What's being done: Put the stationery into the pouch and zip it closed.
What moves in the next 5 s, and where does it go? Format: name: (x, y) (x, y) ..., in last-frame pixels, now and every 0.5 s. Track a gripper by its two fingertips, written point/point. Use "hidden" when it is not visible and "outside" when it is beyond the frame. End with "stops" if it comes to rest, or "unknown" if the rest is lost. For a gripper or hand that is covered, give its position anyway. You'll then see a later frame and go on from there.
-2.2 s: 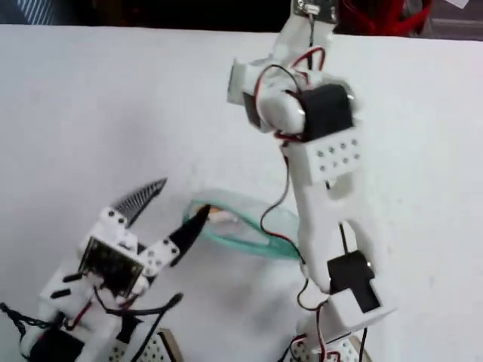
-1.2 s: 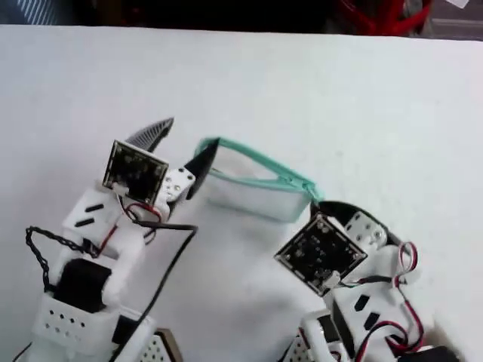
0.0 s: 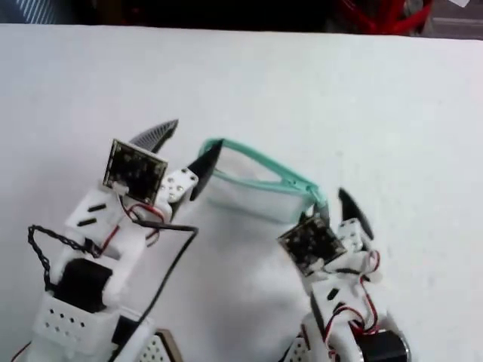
clear pouch with teal zipper: (259, 183) (258, 181) (257, 178) (249, 157) (248, 155) (248, 155) (248, 155) (248, 155) (235, 156) (223, 158) (219, 161)
left gripper: (178, 120)/(223, 140) (178, 120)/(224, 139) (190, 122)/(233, 144) (200, 124)/(241, 147) (203, 124)/(241, 145) (204, 125)/(239, 145) (204, 127)/(239, 147) (204, 128)/(239, 149) (188, 122)/(227, 140) (172, 115)/(216, 132) (170, 114)/(213, 133)
right gripper: (317, 202)/(340, 189) (312, 194)/(329, 185) (303, 175)/(319, 158) (278, 129)/(293, 116) (282, 123)/(291, 116) (288, 125)/(328, 101) (290, 132)/(332, 87) (289, 139)/(296, 81) (288, 148)/(297, 100) (286, 157)/(298, 120) (284, 167)/(296, 140)

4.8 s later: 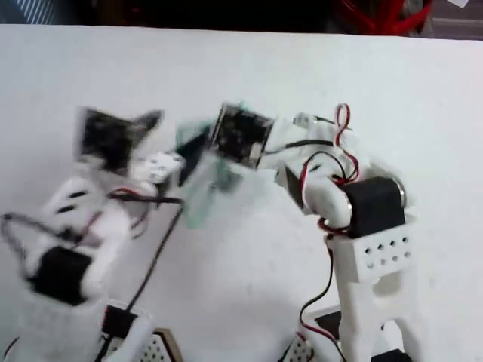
clear pouch with teal zipper: (215, 158) (226, 164) (237, 169) (248, 175) (250, 176) (252, 176) (253, 176) (255, 174) (257, 174) (257, 178) (265, 194)
left gripper: (163, 112)/(209, 127) (180, 118)/(219, 143) (198, 125)/(230, 159) (215, 131)/(240, 175) (214, 137)/(235, 176) (214, 143)/(230, 176) (211, 137)/(230, 176) (226, 148)/(232, 165) (222, 143)/(223, 149) (186, 128)/(189, 133) (168, 117)/(186, 136)
right gripper: (285, 162)/(298, 132) (282, 175)/(292, 152) (278, 189)/(286, 172) (275, 202)/(280, 192) (276, 203)/(282, 193) (277, 203)/(283, 194) (273, 207)/(279, 197) (271, 208)/(278, 198) (271, 207)/(278, 197) (270, 208)/(276, 197) (266, 221)/(272, 207)

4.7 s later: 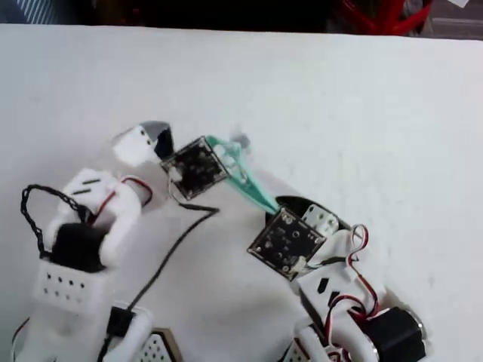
clear pouch with teal zipper: (257, 179) (270, 203) (273, 212) (270, 212) (267, 211) (268, 209) (273, 206) (277, 203) (278, 202) (279, 202) (285, 198)
brown and black pen: hidden (298, 211) (298, 208) (297, 202) (297, 196) (299, 192) (302, 190) (305, 187) (307, 187) (309, 187) (310, 184)
yellow pencil: hidden hidden hidden hidden (283, 195) (285, 193) (289, 190) (294, 188) (295, 187) (296, 186) (299, 183)
green and white glue stick: hidden hidden hidden hidden (313, 204) (315, 202) (319, 201) (322, 199) (324, 198) (325, 198) (333, 199)
left gripper: (168, 123)/(170, 128) (168, 113)/(196, 141) (167, 124)/(203, 156) (165, 148)/(197, 173) (163, 171)/(191, 191) (163, 187)/(187, 204) (165, 198)/(184, 215) (167, 209)/(182, 226) (168, 211)/(178, 224) (168, 211)/(174, 220) (179, 196)/(184, 203)
right gripper: (269, 208)/(275, 198) (263, 229)/(270, 213) (253, 240)/(259, 221) (241, 243)/(243, 226) (229, 246)/(228, 230) (226, 245)/(224, 229) (229, 241)/(227, 224) (232, 238)/(231, 219) (233, 236)/(233, 218) (233, 236)/(234, 217) (238, 231)/(240, 212)

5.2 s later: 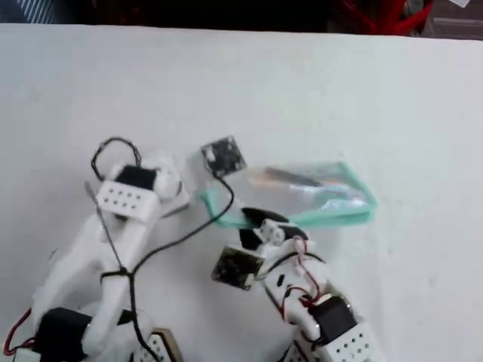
clear pouch with teal zipper: (287, 197) (285, 193) (283, 191) (281, 189) (281, 189) (278, 185) (263, 175) (249, 164) (312, 143) (285, 140) (248, 187)
green and white glue stick: (336, 200) (325, 211) hidden hidden hidden hidden hidden hidden hidden hidden hidden
left gripper: (183, 190)/(189, 196) (211, 143)/(216, 149) (241, 143)/(245, 149) (270, 143)/(275, 149) (270, 143)/(275, 149) (263, 113)/(267, 118) (236, 90)/(241, 96) (209, 68)/(214, 73) (180, 48)/(223, 80) (107, 109)/(163, 130) (102, 161)/(155, 171)
right gripper: (240, 229)/(242, 210) (248, 202)/(258, 186) (256, 195)/(277, 176) (264, 189)/(295, 167) (269, 181)/(288, 171) (280, 184)/(298, 179) (272, 184)/(289, 179) (264, 185)/(280, 179) (316, 138)/(331, 135) (278, 117)/(292, 112) (204, 176)/(211, 165)

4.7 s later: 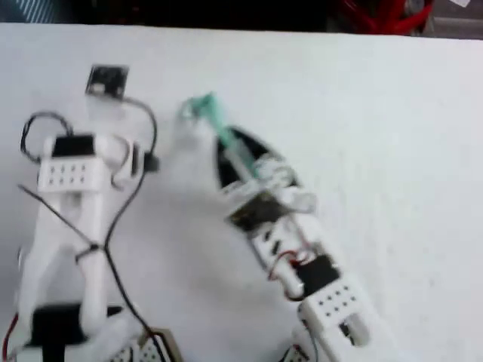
clear pouch with teal zipper: (235, 155) (256, 209) (266, 221) (262, 235) (262, 239) (260, 230) (257, 207) (255, 202) stops
brown and black pen: hidden (292, 216) (299, 213) (291, 226) (288, 231) (285, 223) (278, 200) (278, 195) stops
yellow pencil: hidden (284, 206) (291, 206) (285, 214) (284, 217) (281, 207) (271, 183) (268, 176) stops
green and white glue stick: hidden (300, 239) (309, 235) (304, 254) (302, 260) (300, 250) (294, 224) (294, 216) stops
left gripper: (102, 151)/(155, 164) (102, 168)/(156, 176) (106, 172)/(158, 178) (121, 173)/(170, 182) (132, 176)/(173, 189) (136, 171)/(175, 185) (133, 156)/(178, 164) (121, 149)/(171, 154) (57, 87)/(125, 89) (0, 155)/(71, 140) (26, 164)/(89, 154)
right gripper: (220, 134)/(229, 127) (194, 203)/(199, 191) (202, 223)/(218, 189) (290, 208)/(320, 189) (323, 214)/(343, 206) (323, 210)/(334, 205) (300, 180)/(312, 175) (285, 157)/(298, 152) (318, 149)/(326, 147) (342, 203)/(349, 201) outside

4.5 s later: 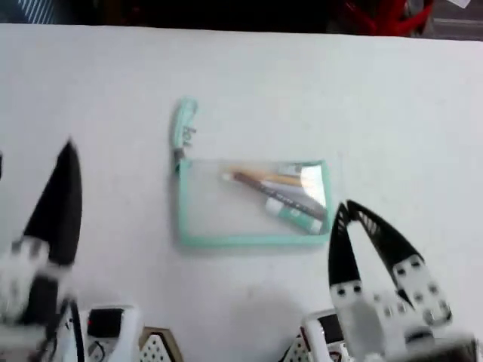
left gripper: (0, 155)/(71, 140) (26, 164)/(89, 154) (52, 173)/(107, 167) (78, 183)/(125, 181) (126, 205)/(168, 207) (136, 226)/(164, 230) (136, 235)/(149, 240) (136, 241)/(149, 246) (121, 246)/(140, 250) stops
right gripper: (342, 203)/(349, 201) outside outside outside outside (324, 236)/(330, 234) (290, 207)/(296, 206) (311, 243)/(319, 242) (308, 251)/(315, 248) stops

